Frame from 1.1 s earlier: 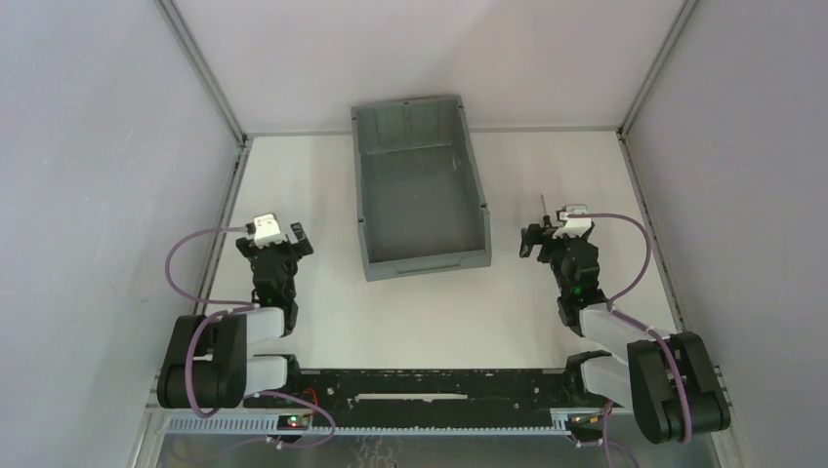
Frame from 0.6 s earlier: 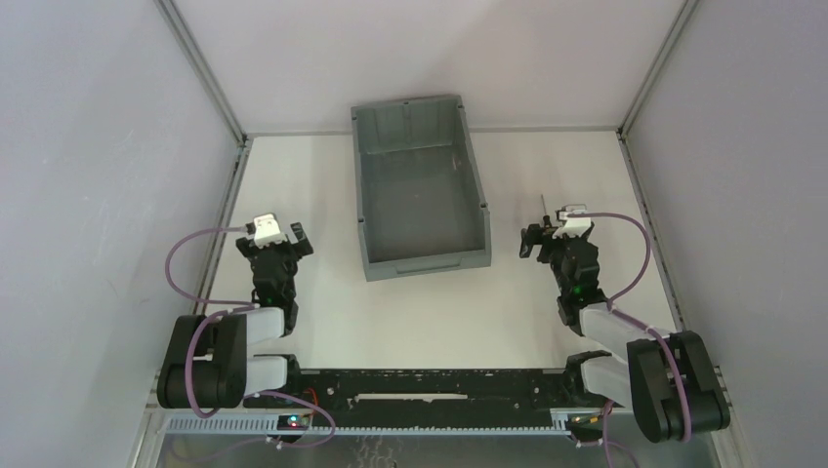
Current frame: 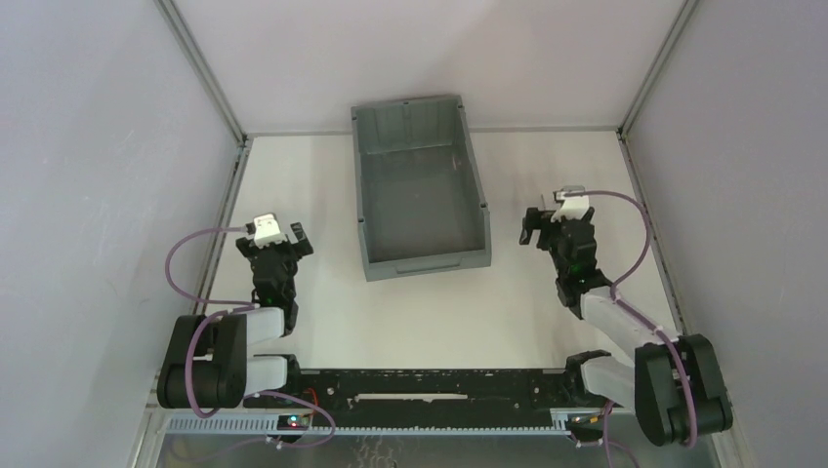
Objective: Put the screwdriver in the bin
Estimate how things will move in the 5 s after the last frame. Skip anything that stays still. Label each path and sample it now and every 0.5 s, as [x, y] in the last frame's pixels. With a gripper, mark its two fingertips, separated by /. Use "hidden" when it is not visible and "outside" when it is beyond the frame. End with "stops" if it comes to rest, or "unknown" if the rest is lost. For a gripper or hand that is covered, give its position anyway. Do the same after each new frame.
black and yellow screwdriver: [547, 221] [547, 221] [547, 221] [547, 221] [547, 221] [546, 221] [544, 221] [548, 206] [562, 160] [570, 126] [533, 125]
right gripper: [523, 242]/[567, 242] [541, 198]/[591, 199] [560, 174]/[614, 176] [549, 170]/[601, 172] [532, 186]/[577, 188] [530, 210]/[563, 210] [538, 224]/[552, 224] [544, 213]/[553, 213] [557, 172]/[567, 172] [564, 142]/[574, 142] [529, 140]/[539, 140]

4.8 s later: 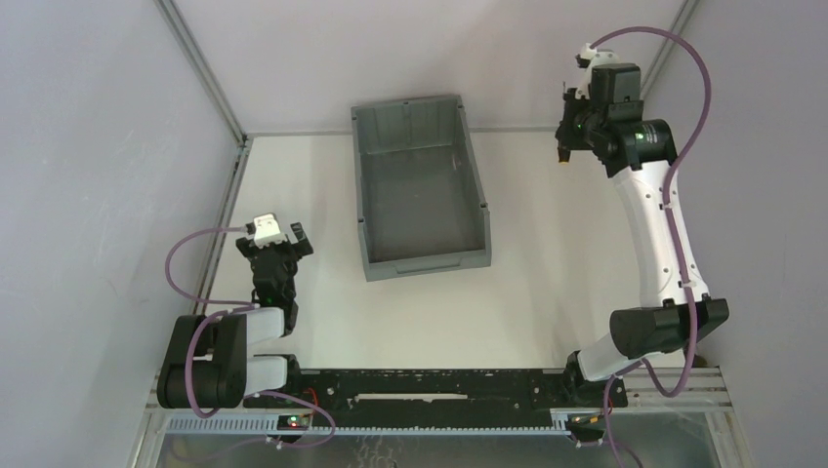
black and yellow screwdriver: [564, 124] [499, 125] [462, 123] [449, 155] [444, 186] [440, 198] stops
right gripper: [559, 140]/[569, 140] [496, 140]/[506, 140] [459, 138]/[470, 138] [446, 165]/[456, 165] [439, 191]/[449, 191] [432, 199]/[446, 199] [420, 200]/[454, 199] [409, 165]/[451, 163] [413, 142]/[461, 139] [465, 135]/[513, 134] [516, 138]/[564, 140]

